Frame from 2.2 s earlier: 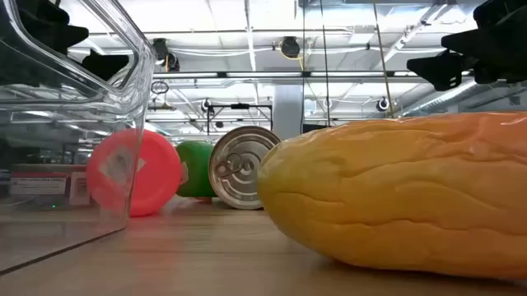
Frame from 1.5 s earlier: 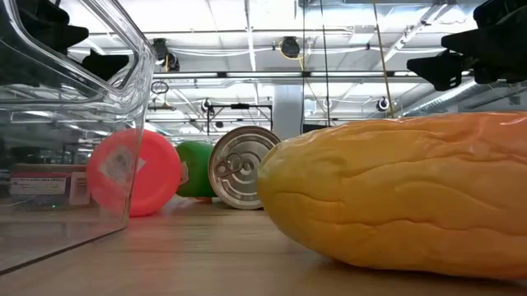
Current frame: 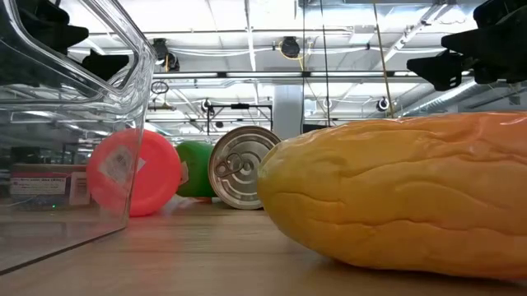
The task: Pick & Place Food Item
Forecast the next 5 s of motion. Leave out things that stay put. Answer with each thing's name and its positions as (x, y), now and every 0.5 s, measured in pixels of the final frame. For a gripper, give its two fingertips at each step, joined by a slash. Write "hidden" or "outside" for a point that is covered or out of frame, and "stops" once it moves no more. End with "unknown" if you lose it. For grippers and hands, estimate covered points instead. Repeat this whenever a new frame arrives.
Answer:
robot's right gripper: (443, 55)/(409, 75) (443, 56)/(409, 75) (456, 21)/(414, 66) outside/(417, 38) (427, 27)/(399, 78) outside/(404, 30) (431, 13)/(399, 62) (436, 152)/(424, 161) (430, 169)/(423, 183) (432, 163)/(421, 178) (427, 95)/(408, 125)

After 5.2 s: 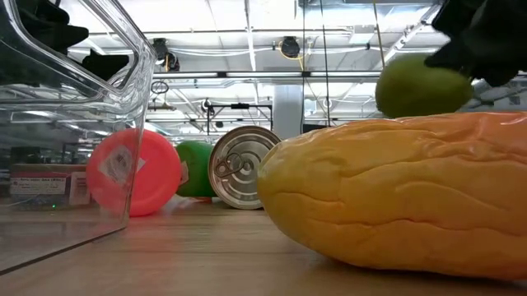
green pear: (422, 88) (447, 45) (472, 2) (465, 4) (438, 15) (411, 36) (403, 66) (394, 91) (370, 77) (344, 75) (333, 92)
robot's right gripper: (429, 60)/(402, 97) outside/(416, 53) outside/(441, 1) outside/(440, 2) outside/(408, 27) outside/(396, 44) (411, 38)/(394, 66) (389, 91)/(397, 80) (368, 95)/(379, 87) (336, 56)/(345, 63) (327, 88)/(336, 95)

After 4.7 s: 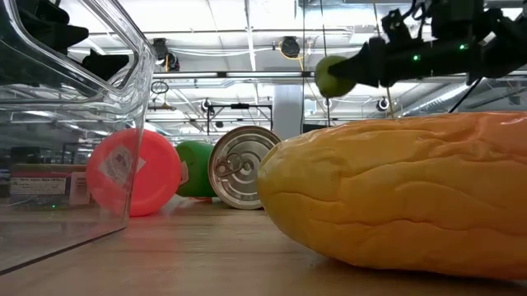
green pear: (335, 76) (332, 95) (327, 88) (327, 82) (328, 78) (318, 76) (303, 71) (297, 66) (299, 62) (296, 41) (250, 59)
robot's left gripper: (126, 58)/(87, 33) (126, 58)/(87, 33) (126, 58)/(87, 33) (132, 52)/(103, 17) (138, 73)/(122, 31) (164, 81)/(158, 42) (233, 73)/(235, 38) (289, 76)/(298, 44) (298, 70)/(307, 43) (293, 48)/(302, 22) (245, 58)/(259, 44)
robot's right gripper: (329, 72)/(338, 78) (325, 90)/(336, 98) (323, 79)/(326, 92) (330, 69)/(323, 89) (330, 68)/(323, 88) (324, 61)/(318, 80) (296, 72)/(297, 83) (294, 54)/(297, 63) (294, 54)/(297, 62) (309, 59)/(314, 73) (348, 47)/(347, 64)

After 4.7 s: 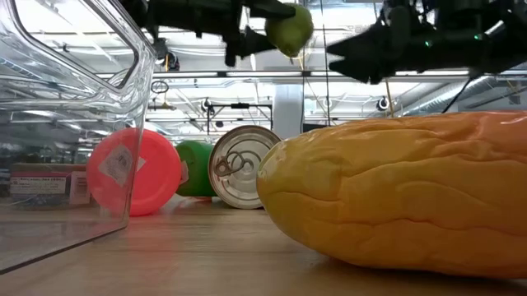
green pear: (289, 30) (216, 86) hidden hidden hidden hidden hidden hidden hidden hidden hidden
robot's left gripper: (283, 39)/(291, 15) (207, 89)/(225, 83) (184, 129)/(209, 126) (185, 129)/(211, 127) (229, 73)/(237, 55) (201, 43)/(194, 17) (201, 47)/(194, 15) (201, 47)/(194, 15) (201, 47)/(194, 15) (201, 47)/(194, 15) (204, 58)/(202, 27)
robot's right gripper: (327, 51)/(328, 67) (354, 52)/(355, 67) (354, 53)/(355, 68) (354, 55)/(355, 69) (355, 70)/(353, 83) (404, 130)/(396, 141) (399, 145)/(392, 153) (387, 152)/(382, 160) (372, 164)/(372, 168) (371, 163)/(370, 165) (368, 109)/(363, 119)

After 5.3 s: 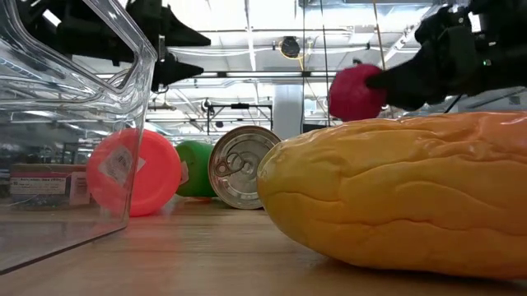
dark red fruit: (357, 94) (352, 72) (350, 65) (348, 58) (347, 52) (352, 44) (351, 45) (335, 32) (319, 18) (242, 65) (204, 104)
robot's left gripper: (205, 70)/(211, 43) (250, 54)/(254, 27) (313, 38)/(322, 10) (333, 52)/(348, 26) (329, 58)/(348, 31) (340, 53)/(359, 28) (342, 51)/(358, 31) (335, 41)/(348, 25) (306, 23)/(320, 8) (231, 60)/(243, 50) (189, 114)/(207, 104)
robot's right gripper: (365, 83)/(361, 94) (359, 49)/(350, 66) (358, 38)/(349, 55) (357, 39)/(349, 56) (357, 38)/(349, 55) (358, 33)/(350, 51) (358, 35)/(349, 52) (359, 33)/(350, 55) (379, 36)/(368, 58) (379, 45)/(370, 65) (378, 47)/(370, 66)

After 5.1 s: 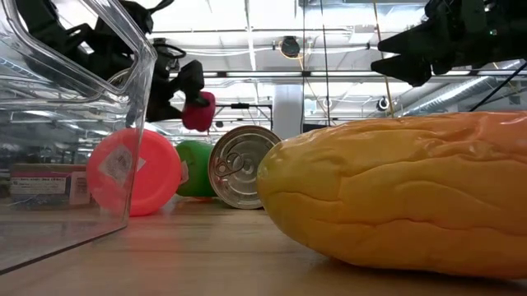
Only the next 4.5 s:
pink plastic bottle: (133, 172) (133, 172) (133, 172) (133, 172) (133, 172) (139, 172) (145, 172) (151, 172) (158, 172) (164, 173)
robot's left gripper: (187, 115)/(208, 104) (185, 118)/(211, 105) (197, 101)/(220, 84) (207, 94)/(227, 73) (209, 96)/(228, 74) (209, 97)/(228, 76) (209, 96)/(228, 75) (209, 98)/(228, 78) (209, 99)/(228, 79) (209, 102)/(228, 82)
robot's right gripper: (378, 47)/(370, 66) (378, 47)/(370, 66) (379, 53)/(370, 71) (365, 97)/(361, 106) (335, 150)/(337, 148) (315, 161)/(321, 154) (307, 173)/(315, 165) (305, 175)/(313, 169) (306, 167)/(311, 163) (284, 126)/(288, 121)

